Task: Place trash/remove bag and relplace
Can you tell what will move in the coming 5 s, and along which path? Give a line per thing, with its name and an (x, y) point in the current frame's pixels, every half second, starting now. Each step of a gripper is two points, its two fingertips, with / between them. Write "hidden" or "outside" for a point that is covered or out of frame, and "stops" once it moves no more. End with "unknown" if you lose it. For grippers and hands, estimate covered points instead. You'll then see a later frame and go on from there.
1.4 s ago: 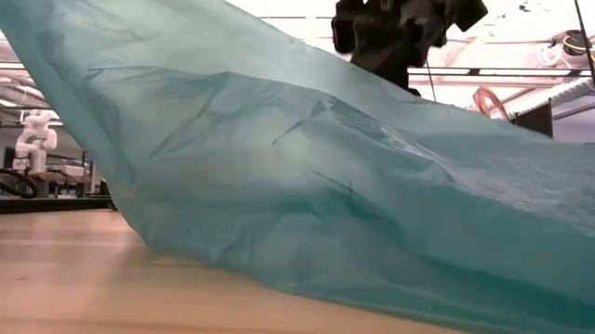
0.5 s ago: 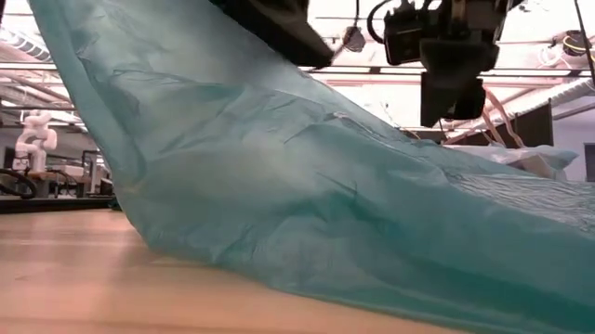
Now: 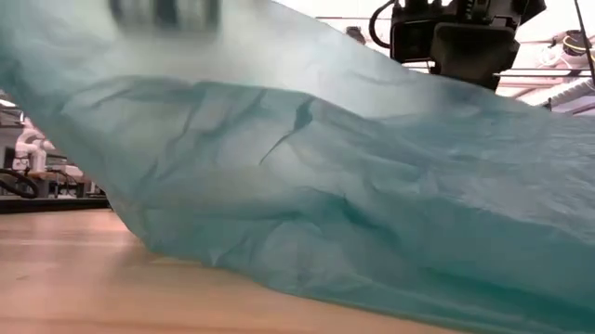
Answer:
empty green trash bag: (297, 162) (303, 157) (309, 151) (311, 146) (303, 122) (300, 126) (302, 139) (302, 139) (293, 97) (237, 60) (222, 96)
robot's left gripper: outside outside (296, 110)/(297, 108) (325, 75)/(326, 72) outside outside outside outside outside outside outside
robot's right gripper: (438, 113)/(438, 113) (445, 134)/(445, 134) (438, 95)/(438, 95) (419, 67)/(419, 67) (421, 113)/(421, 113) (448, 92)/(441, 118) (463, 113)/(457, 166) (422, 94)/(422, 95) outside outside outside

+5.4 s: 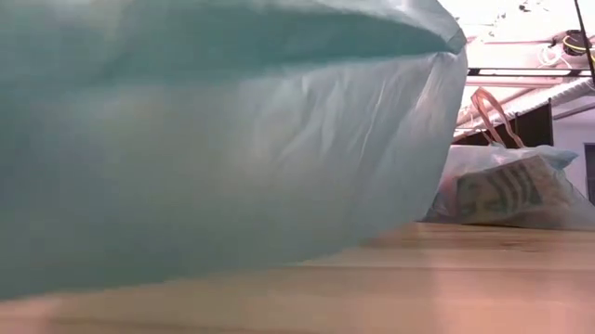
empty green trash bag: (209, 125) (225, 114) (237, 143) (257, 128) (263, 71) (270, 14) (227, 10) (185, 5) (154, 5) (143, 4) (135, 3)
robot's right gripper: outside outside outside outside outside outside outside outside outside outside/(304, 6) outside

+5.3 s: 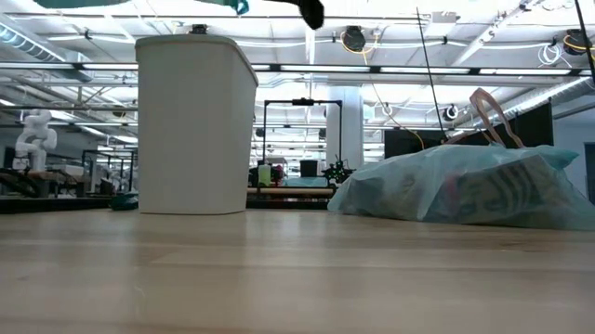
empty green trash bag: (130, 2) (128, 2) (126, 3) (127, 3) (130, 3) (130, 3) (112, 3) (102, 3) (121, 3) (121, 3) (125, 1)
white trash bin: (195, 124) (195, 124) (195, 124) (193, 122) (191, 119) (199, 121) (232, 96) (239, 92) (280, 90) (284, 97) (284, 97)
robot's right gripper: outside outside/(246, 15) (225, 6)/(229, 22) (210, 20)/(213, 34) (218, 57)/(223, 66) (235, 69)/(235, 69) (277, 21)/(277, 21) outside outside outside outside

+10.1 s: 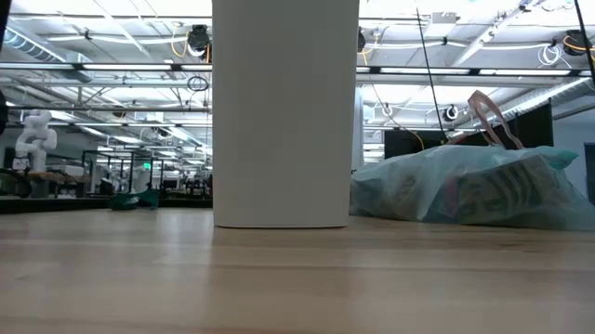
empty green trash bag: hidden hidden (232, 2) (330, 3) (339, 9) (330, 28) (325, 37) (325, 41) (325, 42) stops
robot's right gripper: outside outside outside outside outside outside (286, 27)/(286, 27) outside outside (269, 31)/(269, 31) (269, 37)/(269, 37)

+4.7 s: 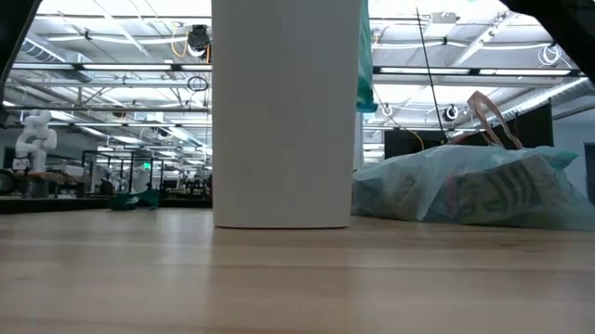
empty green trash bag: (325, 46) (325, 46) (325, 46) (325, 46) (325, 46) (327, 46) (329, 46) (330, 46) (317, 46) (297, 46) (297, 46)
robot's right gripper: (264, 61)/(264, 61) outside (261, 27)/(261, 27) (266, 83)/(266, 83) (272, 90)/(272, 90) (274, 90)/(274, 90) (275, 64)/(275, 64) (280, 8)/(280, 9) (258, 62)/(258, 62) (266, 24)/(266, 24) outside

